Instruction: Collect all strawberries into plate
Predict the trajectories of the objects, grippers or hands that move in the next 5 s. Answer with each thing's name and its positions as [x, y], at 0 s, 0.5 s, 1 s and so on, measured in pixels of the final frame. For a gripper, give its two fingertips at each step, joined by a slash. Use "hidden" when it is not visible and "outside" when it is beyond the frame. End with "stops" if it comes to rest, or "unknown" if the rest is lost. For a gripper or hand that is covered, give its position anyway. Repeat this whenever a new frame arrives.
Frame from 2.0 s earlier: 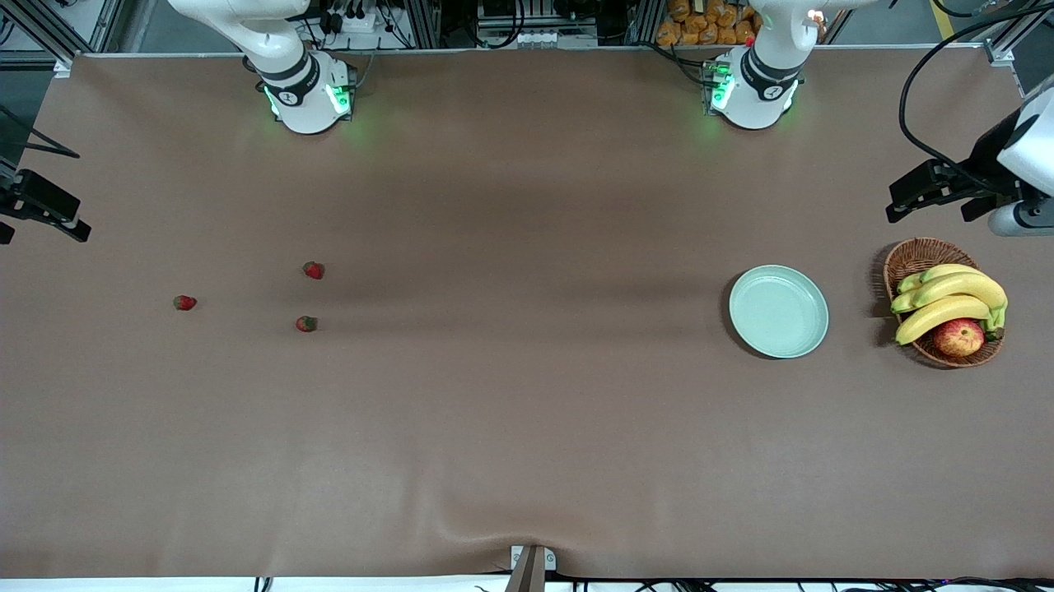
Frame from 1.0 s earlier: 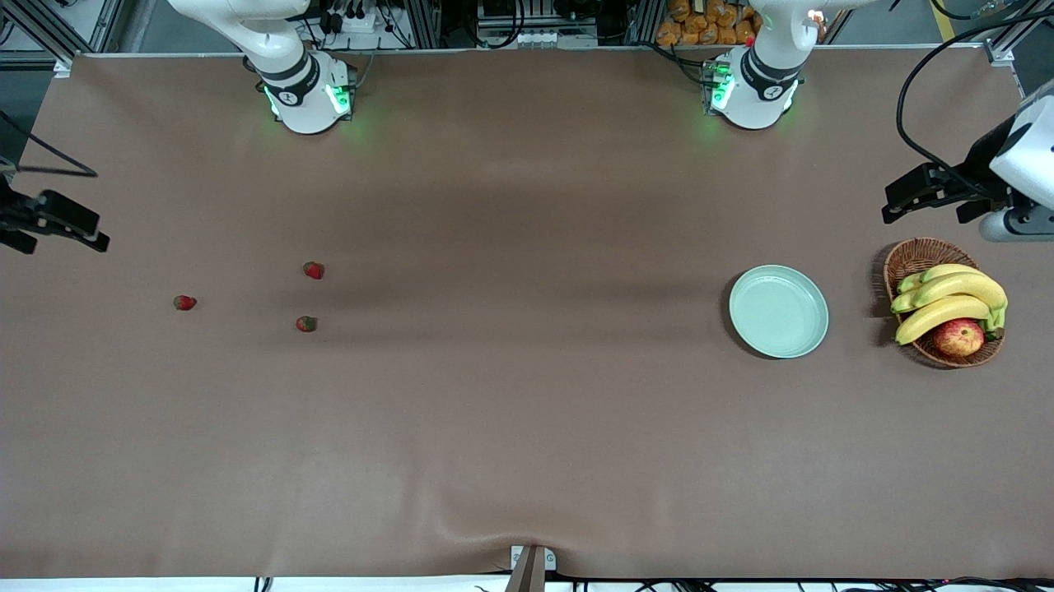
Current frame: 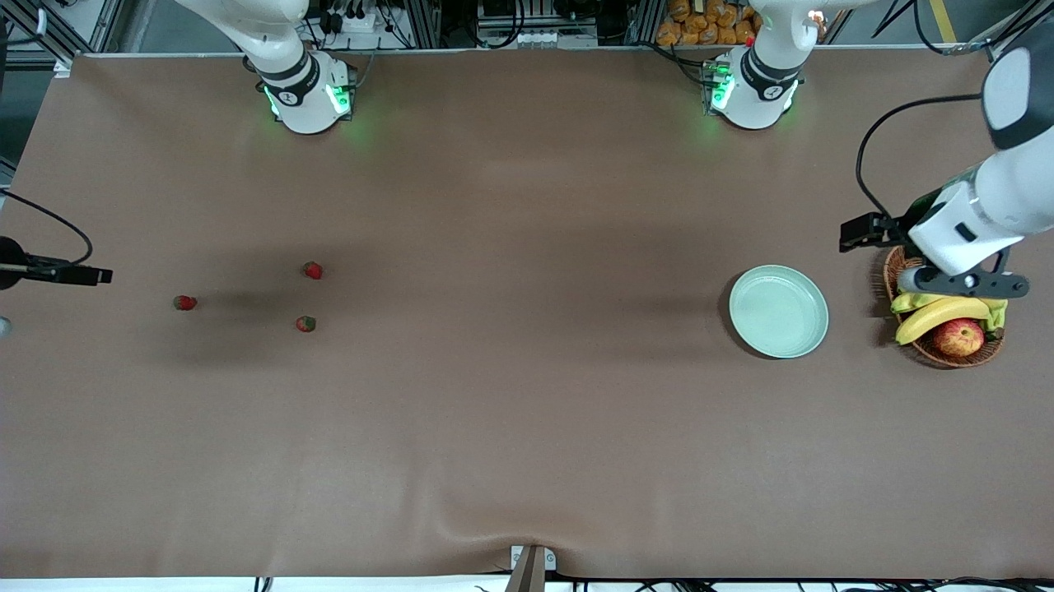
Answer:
red strawberry: [184, 303] [184, 303] [184, 303] [184, 303] hidden hidden [224, 321] [280, 324] [379, 330] [497, 331] [569, 321]
robot's left gripper: [843, 248]/[903, 254] [844, 256]/[897, 273] [828, 258]/[879, 276] [803, 268]/[846, 286] [755, 271]/[795, 285] [717, 273]/[757, 283] [691, 277]/[732, 281] [666, 273]/[706, 268] [648, 273]/[687, 263] [641, 274]/[681, 263] [627, 275]/[666, 261]
robot's right gripper: [61, 266]/[110, 276] [95, 283]/[139, 288] [135, 290]/[175, 294] [155, 304]/[186, 306] [164, 306]/[192, 307] [181, 303]/[195, 304] [186, 314]/[200, 315] [272, 331]/[285, 335] [374, 329]/[385, 338] [488, 326]/[497, 337] [569, 315]/[575, 328]

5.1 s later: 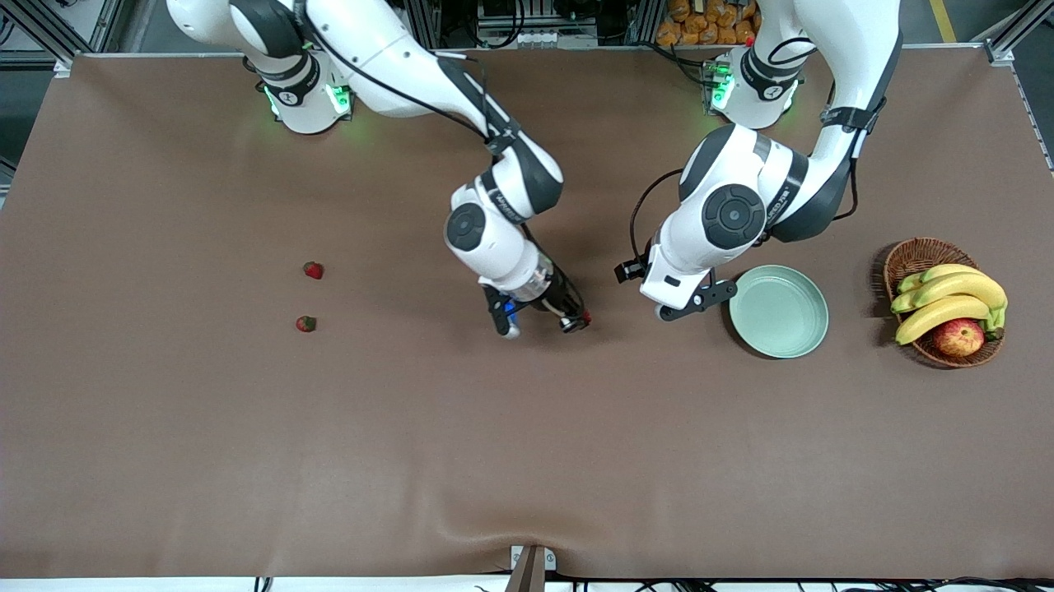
red strawberry: [585, 319] [607, 313] [609, 327] [609, 327] [609, 327] [609, 327] [609, 327] [609, 327] [609, 327] [611, 328] [634, 338]
red strawberry with green top: [306, 324] [306, 324] [306, 324] hidden hidden hidden [306, 324] [306, 324] [306, 324] [308, 325] [323, 339]
robot's left gripper: [628, 276]/[666, 261] [644, 284]/[679, 260] [657, 297]/[681, 265] [638, 321]/[649, 283] [611, 327]/[618, 289] [613, 339]/[618, 301] [613, 340]/[618, 303] [610, 343]/[616, 306] [609, 343]/[614, 309] [610, 334]/[612, 321] [629, 343]/[631, 329]
robot's right gripper: [579, 312]/[585, 324] [597, 296]/[607, 316] [568, 299]/[586, 334] [497, 317]/[526, 350] [392, 327]/[430, 349] [296, 318]/[338, 329] [268, 324]/[308, 331] [280, 327]/[307, 332] [287, 326]/[307, 329] [295, 325]/[308, 326] [309, 342]/[321, 346]

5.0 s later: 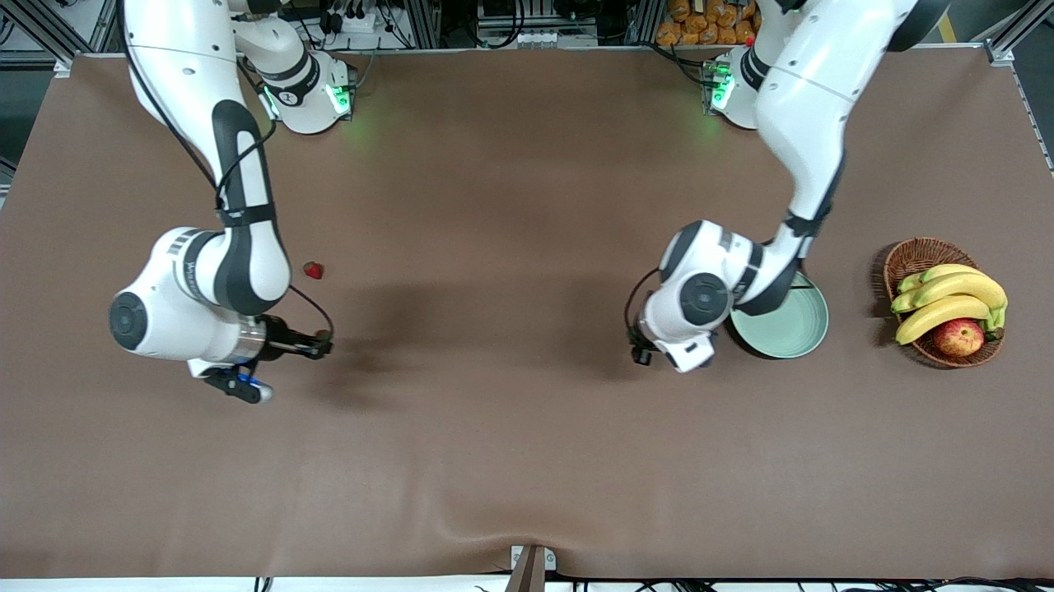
red strawberry: [636, 339] [672, 334] hidden hidden hidden [776, 286] [771, 278] hidden [771, 278] stops
red strawberry with green top: [324, 340] [419, 342] [520, 336] [595, 310] [622, 299] [629, 298] [622, 295] [621, 293] [621, 293] hidden hidden
robot's left gripper: [633, 343]/[636, 329] [703, 326]/[710, 313] [757, 313]/[769, 305] [799, 307]/[814, 303] [787, 306]/[801, 303] [768, 309]/[805, 300] [710, 295]/[749, 279] [655, 281]/[696, 266] [619, 281]/[663, 275] [605, 284]/[649, 286] [600, 289]/[641, 291]
robot's right gripper: [315, 342]/[327, 347] [411, 345]/[421, 353] [522, 339]/[530, 350] [593, 310]/[601, 320] [608, 291]/[621, 304] [591, 298]/[614, 325] [529, 310]/[556, 342] [429, 291]/[464, 319] [348, 271]/[388, 289] [283, 278]/[324, 287] [284, 272]/[318, 279]

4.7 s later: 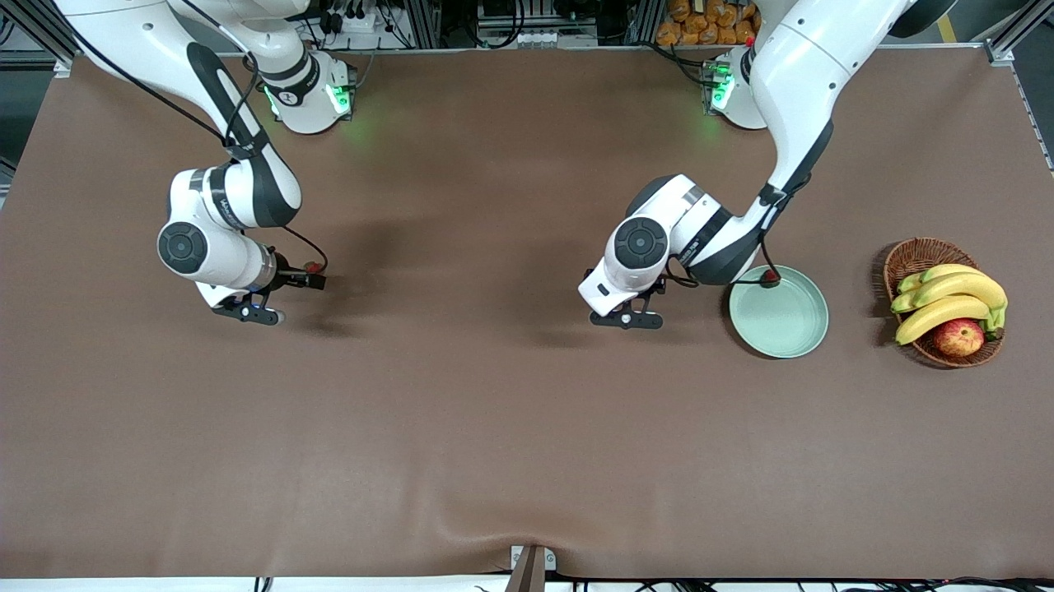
red strawberry: [313, 270] [313, 270] [313, 270] [313, 270] [310, 285] [311, 305] [333, 325] [391, 338] [501, 348] [581, 341] [617, 322]
robot's left gripper: [600, 288]/[644, 291] [602, 290]/[639, 294] [602, 290]/[634, 293] [607, 288]/[637, 291] [608, 291]/[635, 295] [610, 292]/[633, 295] [614, 293]/[629, 295] [657, 305]/[672, 306] [732, 300]/[747, 301] [753, 300]/[768, 300] [771, 302]/[789, 303]
robot's right gripper: [278, 276]/[318, 284] [289, 271]/[318, 276] [294, 270]/[317, 275] [303, 271]/[317, 273] [299, 285]/[313, 288] [301, 307]/[315, 312] [322, 324]/[335, 331] [386, 334]/[397, 343] [489, 356]/[498, 367] [595, 333]/[603, 344] [607, 321]/[618, 334]

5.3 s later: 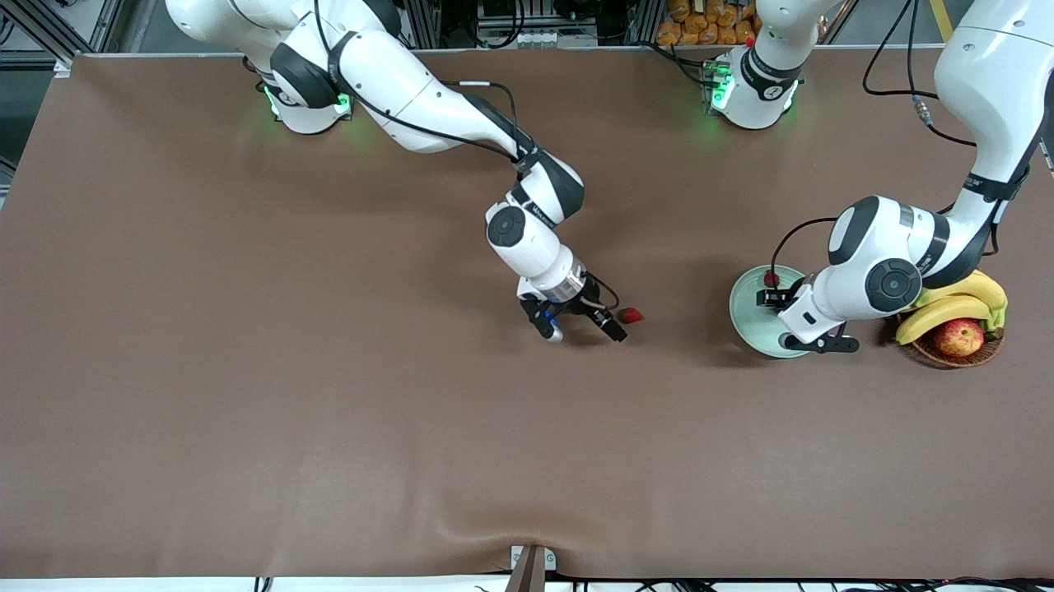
robot's left gripper: [765, 302]/[797, 303] [748, 304]/[792, 303] [673, 297]/[704, 281] [647, 305]/[666, 283] [639, 322]/[658, 290] [627, 323]/[645, 290] [631, 325]/[646, 292] [632, 324]/[645, 298] [635, 327]/[646, 303] [635, 328]/[645, 306] [627, 323]/[635, 306]
robot's right gripper: [603, 315]/[623, 338] [546, 338]/[569, 374] [459, 341]/[486, 380] [340, 333]/[374, 367] [213, 296]/[258, 322] [146, 235]/[201, 250] [133, 214]/[188, 228] [98, 228]/[154, 242] [69, 227]/[131, 243] [48, 228]/[112, 241] [53, 229]/[117, 240]

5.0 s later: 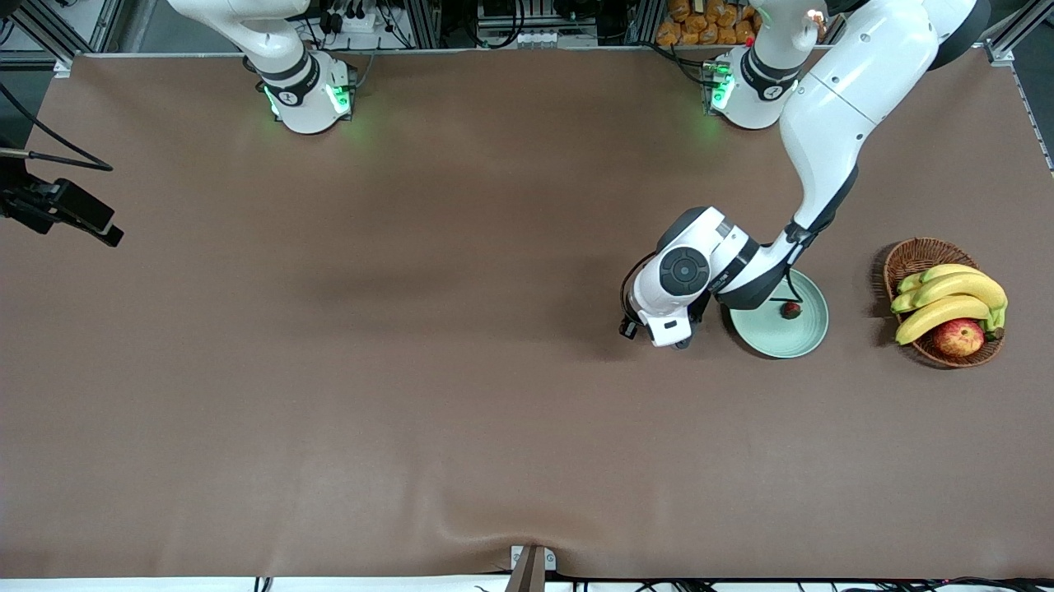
robot's left gripper: [627, 323]/[636, 304] [649, 322]/[656, 310] [715, 318]/[725, 307] [763, 311]/[777, 303] [752, 305]/[787, 292] [787, 315]/[836, 299] [806, 319]/[860, 304] [835, 266]/[901, 251] [853, 250]/[921, 238] [884, 225]/[950, 217] [872, 187]/[940, 183]

